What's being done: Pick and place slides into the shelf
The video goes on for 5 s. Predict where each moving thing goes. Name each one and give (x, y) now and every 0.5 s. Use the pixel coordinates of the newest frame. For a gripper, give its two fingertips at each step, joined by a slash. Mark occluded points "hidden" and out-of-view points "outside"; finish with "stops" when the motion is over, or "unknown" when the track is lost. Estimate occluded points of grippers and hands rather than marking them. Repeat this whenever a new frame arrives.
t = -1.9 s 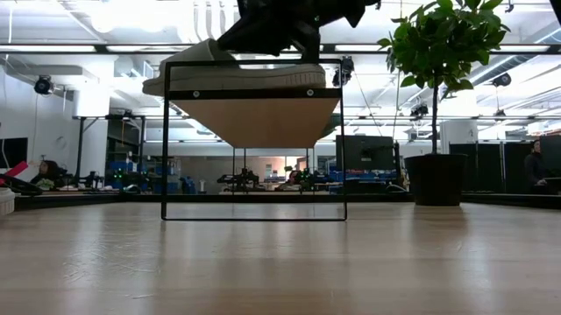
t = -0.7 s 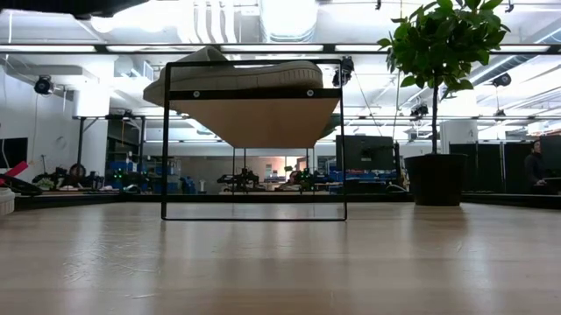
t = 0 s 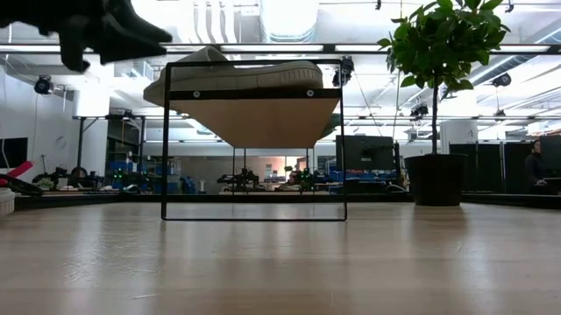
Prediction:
robot's left gripper: (168, 23)/(163, 32) (144, 2)/(140, 17) (133, 14)/(124, 30) (132, 39)/(122, 59) (141, 49)/(134, 71) (148, 63)/(141, 84) (157, 65)/(150, 87) (157, 72)/(154, 82) (157, 75)/(156, 78) (152, 69)/(151, 73) (148, 68)/(146, 72)

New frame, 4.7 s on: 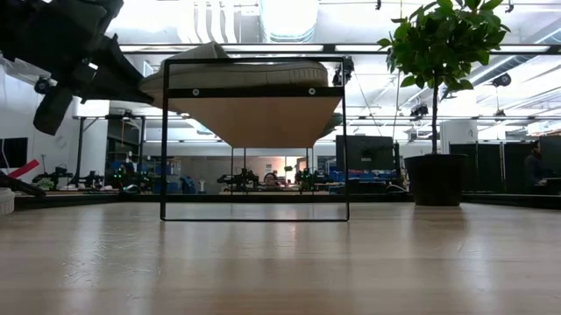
robot's left gripper: (150, 68)/(148, 72) (147, 66)/(146, 70) (145, 62)/(144, 65) (142, 63)/(139, 68) (143, 47)/(128, 64) (126, 21)/(107, 29) outside outside outside outside outside
robot's right gripper: outside outside outside outside outside outside outside outside (316, 1)/(306, 7) (317, 5)/(307, 11) (318, 6)/(308, 11)

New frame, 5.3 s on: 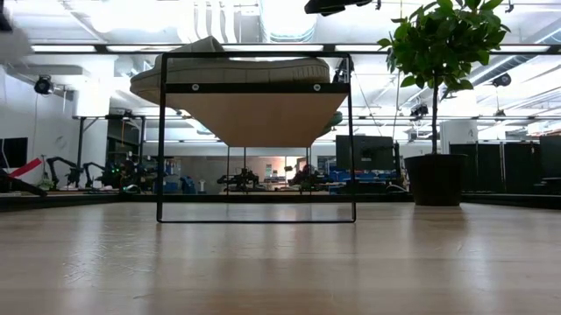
white slide sandal: (10, 42) (25, 3) hidden hidden hidden hidden (10, 5) (25, 11) (39, 17) (48, 21) (48, 21)
robot's right gripper: (316, 4)/(306, 9) outside outside outside outside outside outside outside outside outside outside

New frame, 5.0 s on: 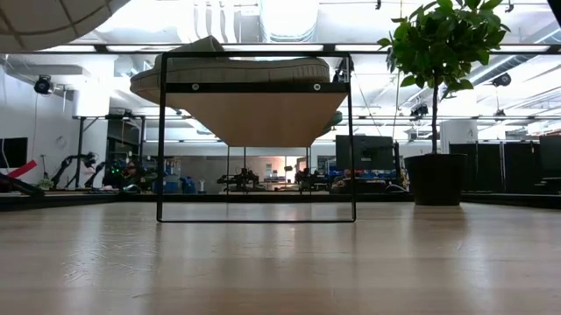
white slide sandal: (48, 21) (28, 8) (42, 19) (63, 3) (148, 14) (187, 16) (198, 10) (223, 31) (240, 52) stops
robot's right gripper: outside outside outside outside outside outside outside (296, 2)/outside (302, 33)/(302, 30) (304, 37)/(303, 34) (305, 30)/(304, 28)

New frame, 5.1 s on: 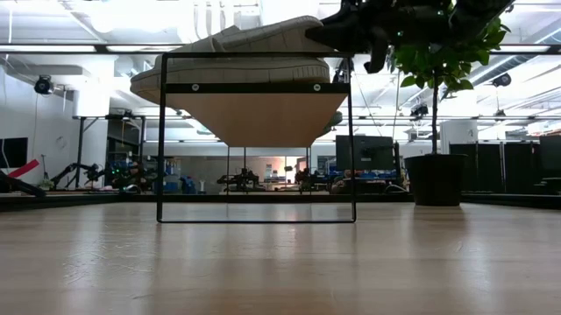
white slide sandal: (243, 51) (249, 66) (252, 73) (253, 76) (252, 79) stops
robot's right gripper: (305, 31)/(305, 29) (312, 52)/(312, 49) (315, 69)/(314, 66) (317, 78)/(314, 70) (329, 69)/(325, 65) (343, 24)/(338, 22) (318, 30)/(314, 29) (298, 24)/(298, 24) (261, 27)/(261, 27) (237, 47)/(237, 47) (240, 62)/(240, 62)

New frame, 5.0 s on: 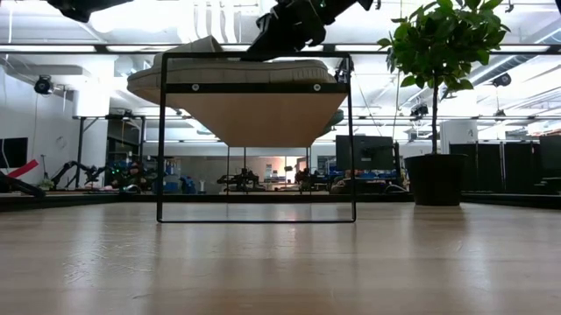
robot's right gripper: (240, 62)/(240, 62) (246, 71)/(246, 71) (253, 77)/(253, 77) (251, 46)/(251, 46) (265, 65)/(265, 65) (271, 75)/(271, 75) (273, 82)/(273, 82) (269, 64)/(269, 64) (246, 40)/(246, 40) (242, 67)/(242, 67) (243, 71)/(243, 71)

